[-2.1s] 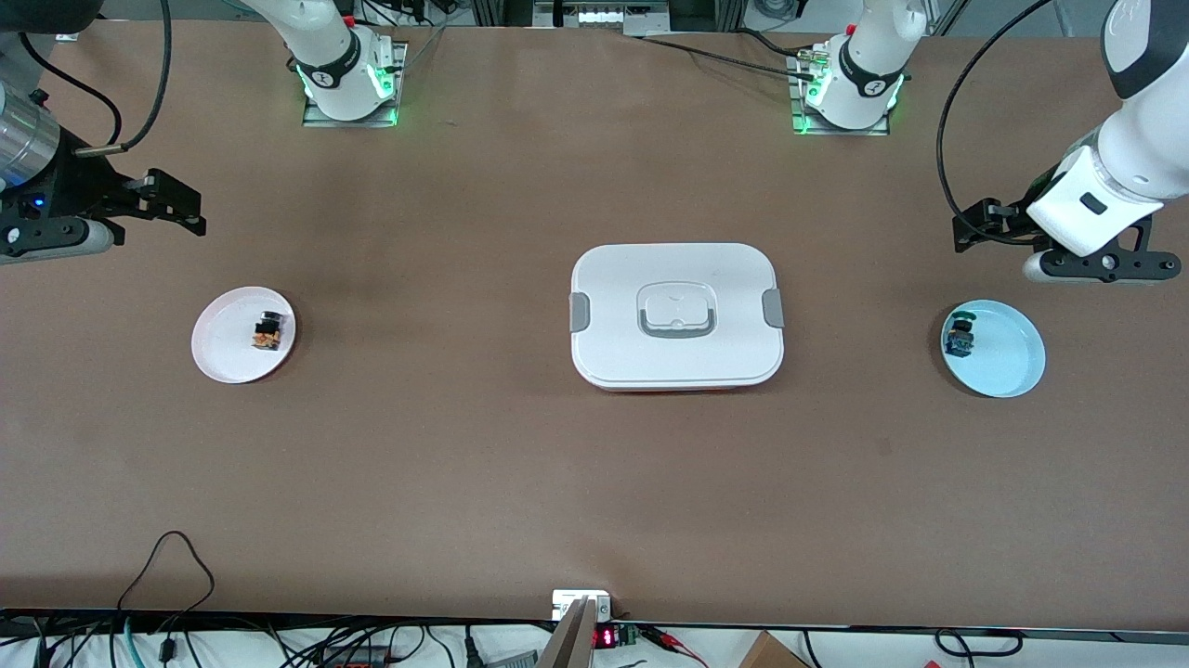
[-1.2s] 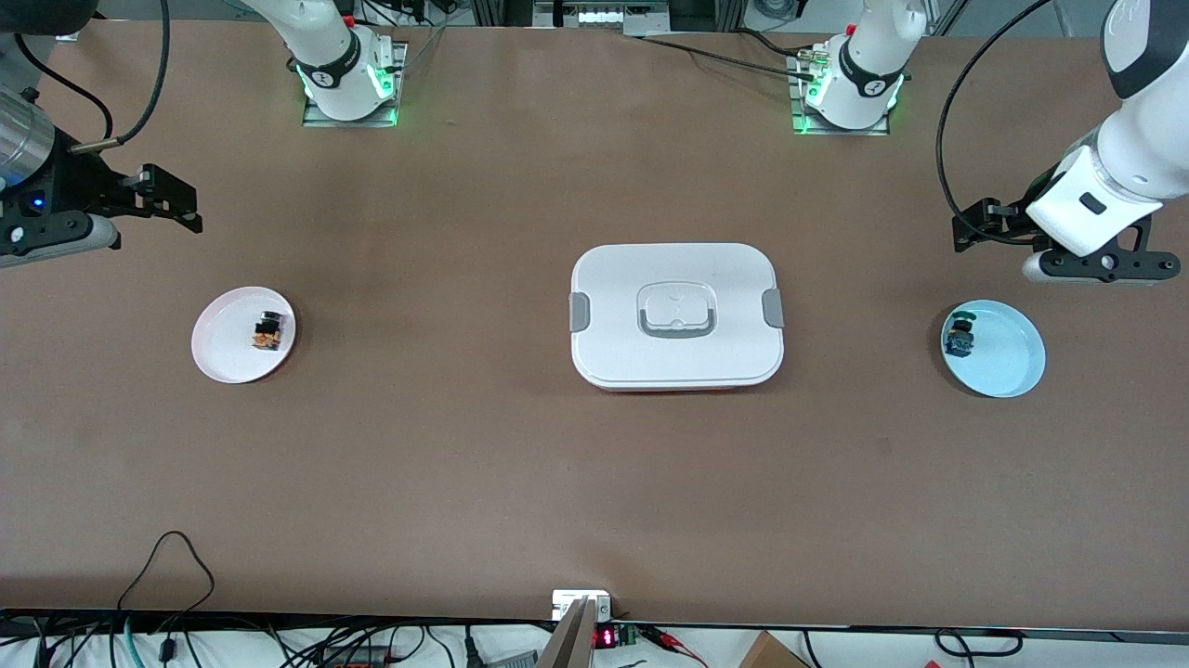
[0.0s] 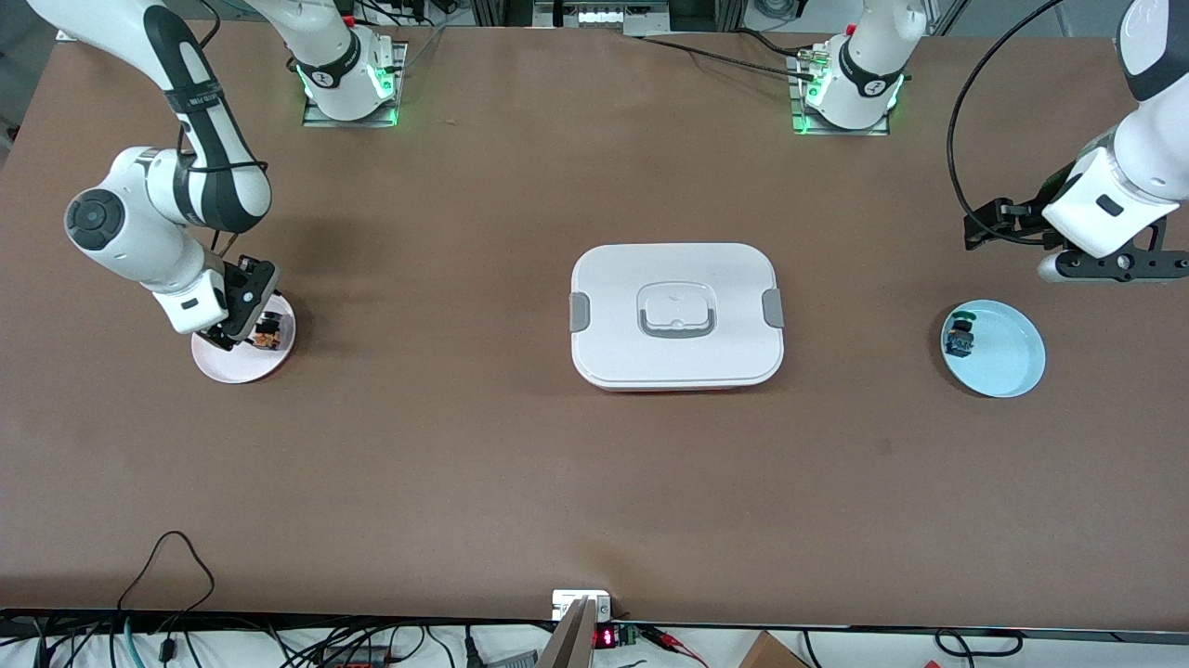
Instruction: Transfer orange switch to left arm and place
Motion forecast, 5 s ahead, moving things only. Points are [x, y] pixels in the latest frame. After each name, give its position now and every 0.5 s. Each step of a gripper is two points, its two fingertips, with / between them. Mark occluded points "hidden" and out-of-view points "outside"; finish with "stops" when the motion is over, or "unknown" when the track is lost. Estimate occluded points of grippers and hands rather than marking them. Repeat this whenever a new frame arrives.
orange and black switch: [268, 330] [268, 330] [268, 330] [268, 330] [268, 330] [269, 330] [297, 324] [394, 303] [534, 283] [649, 249] [691, 234]
robot's left gripper: [969, 243]/[1040, 243] [967, 243]/[1038, 244] [967, 243]/[1038, 244] [967, 243]/[1038, 244] [967, 243]/[1038, 244] [966, 243]/[1038, 244] [967, 243]/[1038, 244] [967, 243]/[1038, 244] [937, 239]/[1003, 243] [862, 197]/[908, 209] [834, 193]/[843, 216]
robot's right gripper: [246, 340]/[271, 296] [244, 345]/[262, 302] [245, 346]/[262, 302] [252, 351]/[269, 307] [259, 354]/[274, 314] [263, 351]/[274, 319] [284, 339]/[290, 301] [401, 326]/[405, 284] [541, 311]/[545, 263] [661, 278]/[670, 223] [694, 268]/[705, 211]

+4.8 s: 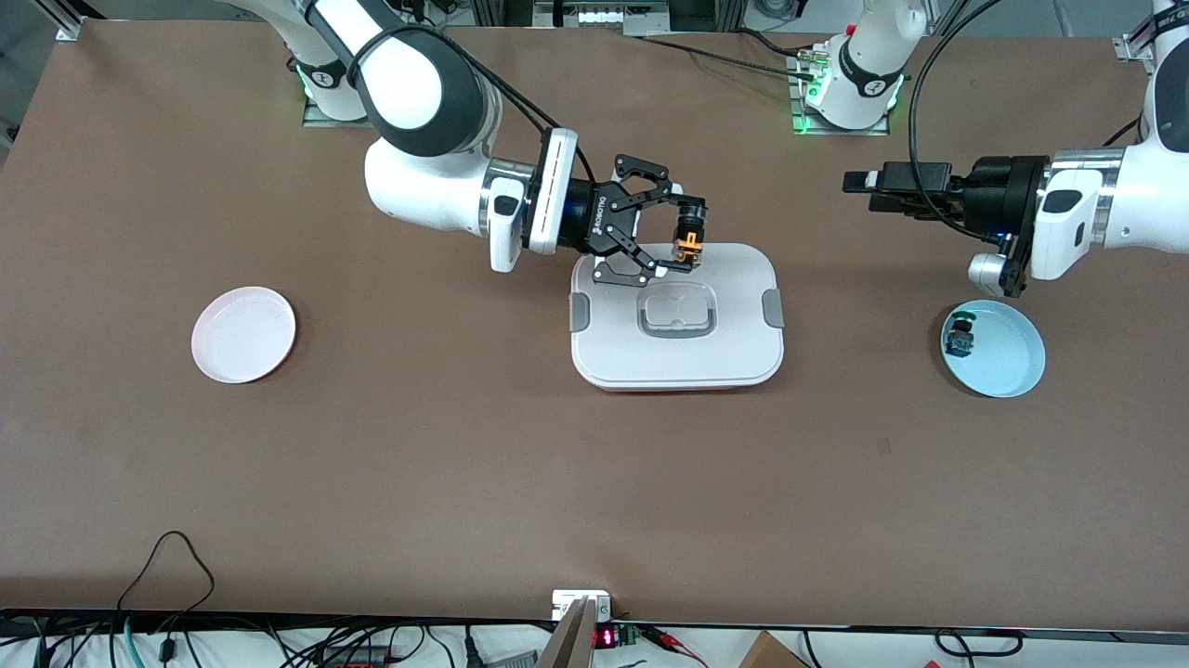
orange and black switch: [689, 232] [695, 237] [698, 236] [702, 236] [704, 233] [710, 236] [755, 251] [823, 268] [894, 286] [960, 302] hidden
robot's left gripper: [844, 182]/[867, 202] [808, 253]/[791, 271] [709, 250]/[696, 267] [686, 230]/[678, 243] [683, 225]/[678, 234] [688, 228]/[682, 237] [712, 242]/[710, 249] [768, 260]/[772, 266] [867, 291]/[876, 296] [945, 301]/[956, 308] [1001, 331]/[1009, 341]
robot's right gripper: [691, 265]/[702, 208] [695, 271]/[706, 214] [699, 268]/[710, 211] [703, 265]/[714, 208] [706, 263]/[717, 206] [699, 271]/[714, 200] [641, 310]/[658, 226] [503, 318]/[503, 230] [337, 271]/[333, 188] [232, 232]/[266, 166] [181, 226]/[248, 192]

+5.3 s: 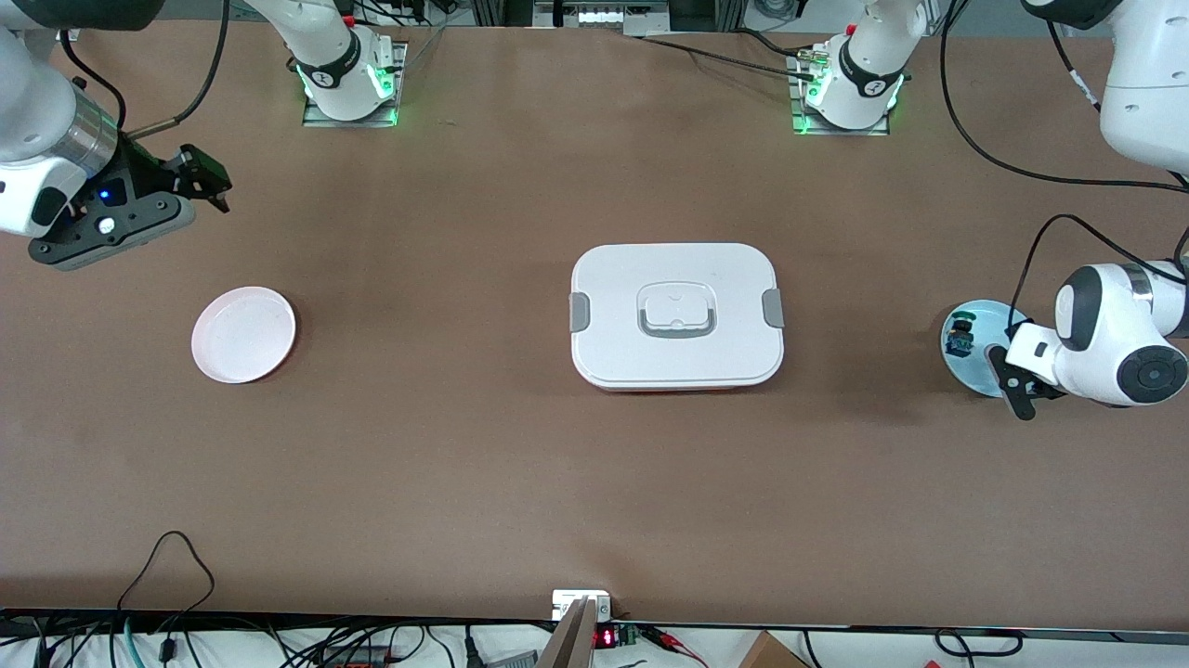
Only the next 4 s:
robot's left gripper: [1012, 348]/[1018, 361] [1005, 351]/[1009, 371] [1007, 339]/[1016, 386] [1040, 318]/[1054, 369] [1004, 281]/[1045, 323] [954, 242]/[1017, 267] [986, 250]/[1057, 255] [978, 256]/[1048, 259] [975, 253]/[1044, 256]
robot's right gripper: [146, 236]/[221, 207] [159, 245]/[231, 220] [150, 262]/[220, 250] [121, 252]/[197, 239] [105, 255]/[183, 244] [124, 272]/[199, 262] stops

